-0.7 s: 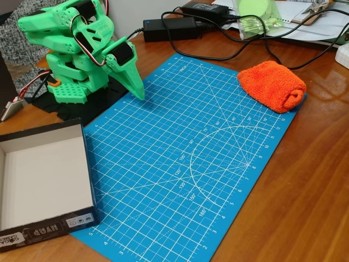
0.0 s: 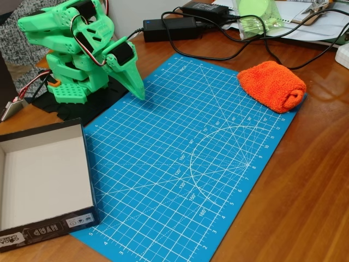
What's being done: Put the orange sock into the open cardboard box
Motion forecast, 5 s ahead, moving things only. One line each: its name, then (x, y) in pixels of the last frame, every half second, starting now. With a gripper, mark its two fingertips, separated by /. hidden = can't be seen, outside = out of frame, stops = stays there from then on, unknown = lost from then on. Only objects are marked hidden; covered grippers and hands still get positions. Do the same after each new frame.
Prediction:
orange sock: (272, 86) (272, 86) (272, 86) (272, 86) (281, 83) (283, 80) (286, 77) (301, 64) hidden (107, 50) (56, 111)
gripper: (143, 97)/(143, 97) (175, 47)/(176, 45) (235, 43)/(250, 32) (271, 82)/(286, 71) (284, 90)/(300, 76) (283, 91)/(291, 76) (285, 89)/(285, 88) (304, 29)/(305, 28) outside (89, 59)/(89, 59) (62, 121)/(61, 121)

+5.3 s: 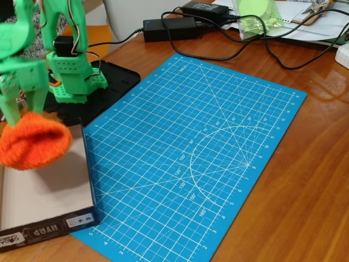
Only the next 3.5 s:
orange sock: (34, 140) (24, 151) (21, 161) (24, 168) stops
open cardboard box: (43, 182) (33, 174) stops
gripper: (31, 135)/(29, 136) (28, 143)/(26, 144) (24, 152)/(18, 154) (25, 154)/outside (1, 71)/outside (217, 40)/(217, 40) (155, 94)/(155, 94) (150, 92)/(150, 92)

